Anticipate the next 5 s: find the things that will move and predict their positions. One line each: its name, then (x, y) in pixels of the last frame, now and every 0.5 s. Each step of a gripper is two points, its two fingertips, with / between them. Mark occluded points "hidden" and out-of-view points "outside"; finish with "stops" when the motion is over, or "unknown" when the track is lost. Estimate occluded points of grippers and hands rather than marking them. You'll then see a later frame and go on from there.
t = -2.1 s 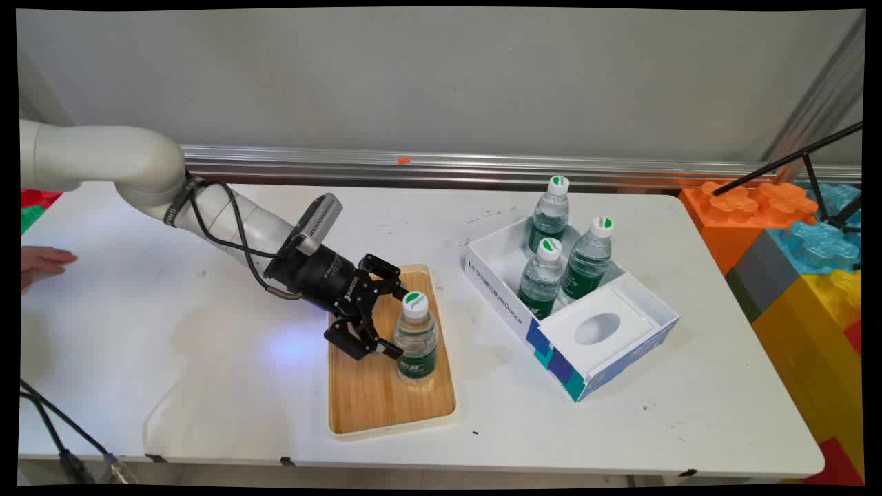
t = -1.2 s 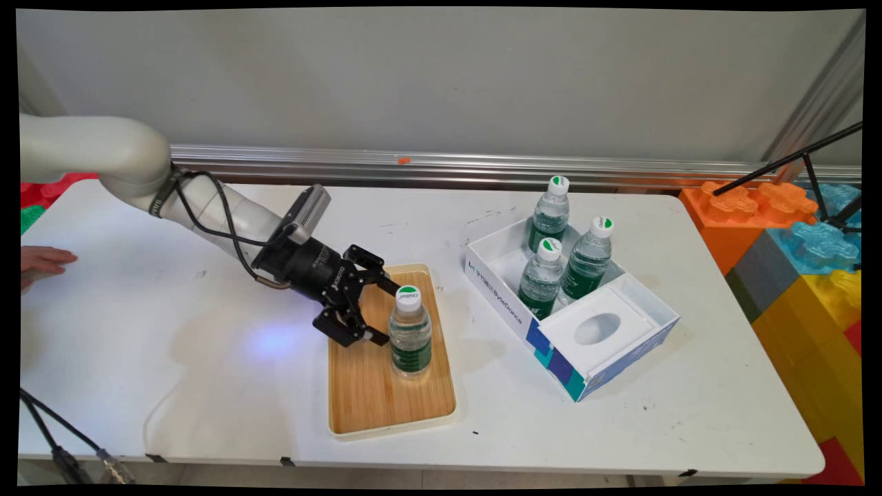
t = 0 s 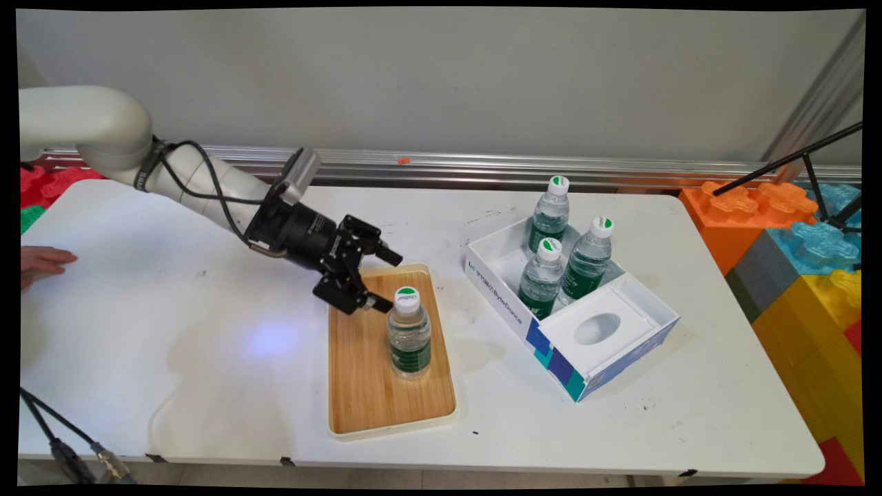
robot gripper: (400, 260)/(389, 307) (417, 242)/(409, 289) (435, 224)/(430, 270) (455, 214)/(453, 259) (480, 219)/(480, 263) (501, 224)/(505, 268) (520, 234)/(528, 276) (533, 245)/(542, 286) (543, 256)/(553, 296) (551, 265)/(560, 301) (555, 269)/(561, 296)

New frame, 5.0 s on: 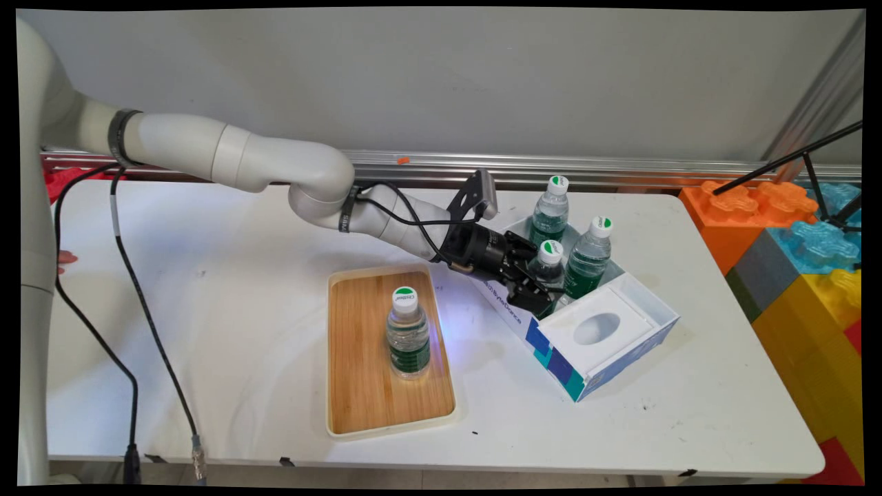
green-label water bottle: (542, 285) (537, 265) (524, 233) (491, 215) (458, 217) (430, 227) (410, 238) (403, 245) stops
robot gripper: (555, 269)/(561, 296) (549, 243)/(556, 272) (539, 209)/(544, 238) (507, 193)/(510, 220) (475, 194)/(477, 222) (448, 205)/(447, 232) (427, 216)/(425, 244) (420, 223)/(419, 251) stops

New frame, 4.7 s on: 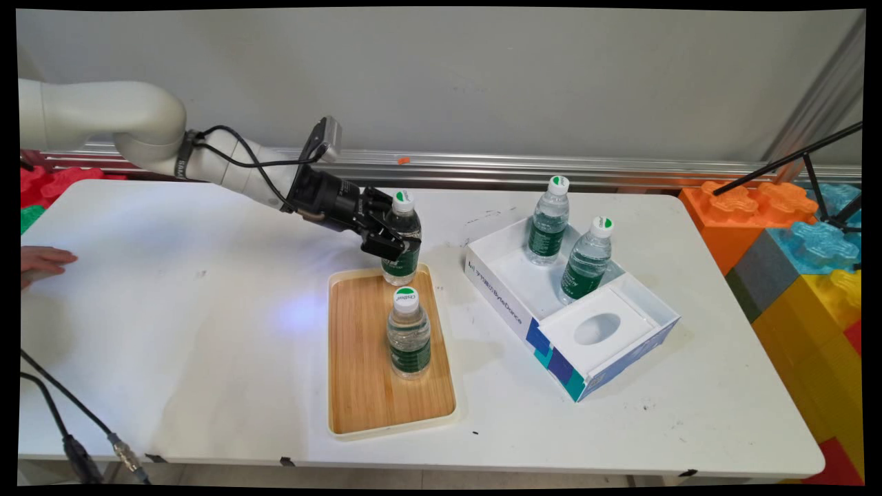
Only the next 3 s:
robot gripper: (419, 218)/(418, 245) (420, 219)/(419, 247) (422, 222)/(421, 249) (422, 224)/(421, 252) (422, 227)/(420, 255) (419, 225)/(421, 259) (416, 223)/(422, 263)

